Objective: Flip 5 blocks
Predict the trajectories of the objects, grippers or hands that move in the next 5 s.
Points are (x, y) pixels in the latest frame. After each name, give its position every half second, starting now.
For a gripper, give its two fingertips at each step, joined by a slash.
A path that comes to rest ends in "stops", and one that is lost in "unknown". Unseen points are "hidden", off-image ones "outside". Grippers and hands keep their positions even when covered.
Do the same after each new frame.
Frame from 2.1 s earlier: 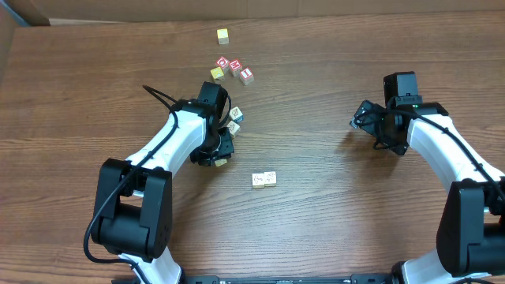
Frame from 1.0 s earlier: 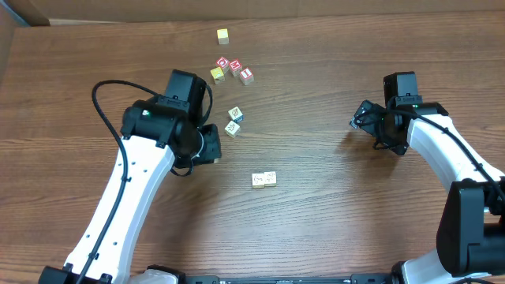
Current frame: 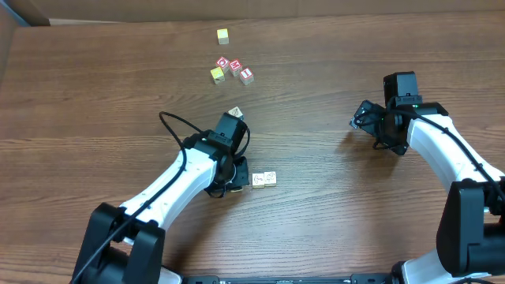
cream block with yellow side: (236, 185) (236, 185) (236, 185) (236, 185) (236, 185) (238, 185) (241, 184) (245, 183) (247, 182) stops
robot's left gripper: (233, 185)/(237, 184) (234, 184)/(240, 183) (231, 186)/(241, 184) (226, 180)/(231, 179) (217, 189)/(218, 189) (221, 194)/(221, 194) (228, 188)/(229, 188) (233, 183)/(235, 183) (236, 180)/(238, 179) (236, 179)/(238, 178) (224, 136)/(237, 134)

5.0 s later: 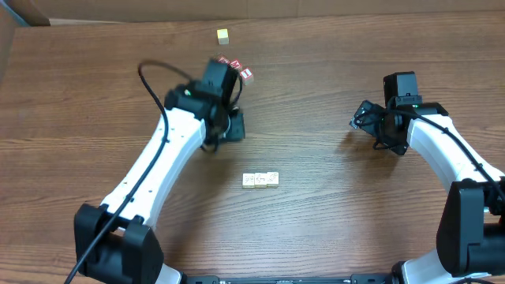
white wooden block: hidden (232, 129) (231, 131) (228, 138) (215, 151) (203, 170) (190, 189) (188, 192) (188, 192) (190, 192) (201, 189)
robot's left gripper: (224, 136)/(237, 134) (220, 97)/(241, 96) (226, 121)/(243, 123) (227, 134)/(232, 135) (201, 140)/(242, 141) (199, 146)/(199, 146) (171, 189)/(177, 187) (176, 190)/(179, 189) (196, 176)/(198, 176) (168, 194)/(171, 193) (190, 193)/(193, 191)

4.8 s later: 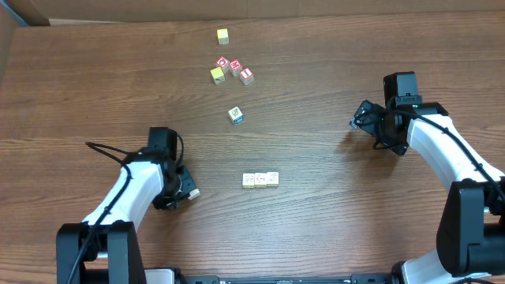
white wooden block: (193, 192) (213, 183) (223, 180) (226, 179) (229, 177) (231, 178) (233, 178) stops
robot's left gripper: (179, 197)/(182, 196) (200, 189)/(204, 187) (210, 187)/(214, 186) (212, 178)/(216, 177) (212, 176)/(218, 175) (216, 174)/(222, 173) (218, 178)/(224, 177) (220, 180)/(223, 180) (219, 173)/(219, 173) (223, 176)/(223, 176) (225, 177)/(226, 177)

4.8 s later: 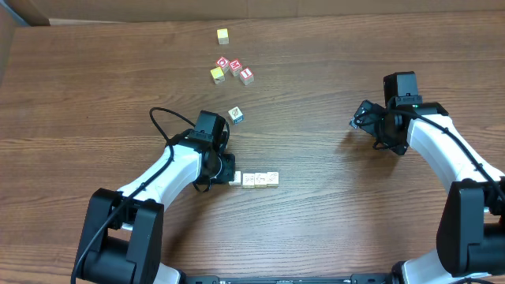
robot's left gripper: (224, 177)/(225, 177) (227, 177)/(227, 177) (223, 176)/(223, 176) (227, 141)/(227, 141) (237, 154)/(237, 154) (237, 161)/(237, 161) (240, 163)/(240, 163) (236, 164)/(237, 164) (237, 167)/(237, 167) stops

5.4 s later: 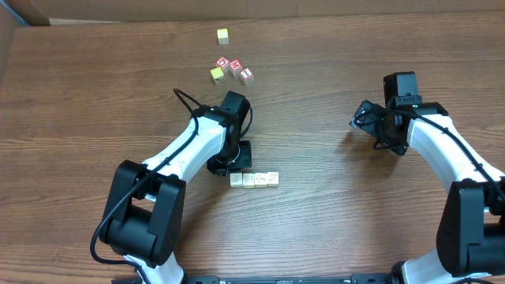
robot's left gripper: (237, 171)/(237, 171) (232, 159)/(232, 159) (221, 174)/(221, 173) (229, 174)/(229, 174) (222, 176)/(222, 176) (186, 160)/(186, 160) (158, 167)/(192, 152) stops
robot's right gripper: (357, 120)/(388, 140) (357, 120)/(388, 140) (357, 120)/(388, 140) (357, 120)/(388, 140) (357, 120)/(388, 140) (357, 120)/(388, 140) (349, 115)/(378, 134) (283, 89)/(321, 90) (236, 97)/(272, 87) (223, 105)/(245, 97) (230, 118)/(239, 115)

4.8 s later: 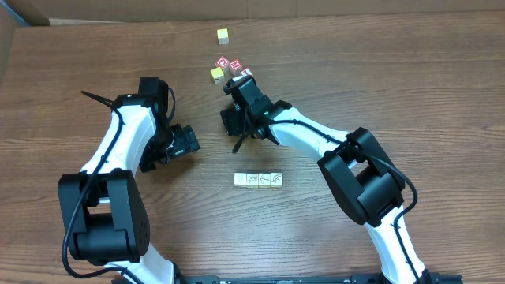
robot's right gripper: (226, 119)/(242, 112) (236, 104)/(245, 101) (292, 130)/(303, 130) (299, 163)/(308, 165) (297, 168)/(306, 170) (288, 172)/(306, 177) (293, 169)/(311, 174) (309, 158)/(317, 161) (302, 163)/(304, 163) (293, 165)/(297, 166) (301, 171)/(306, 173)

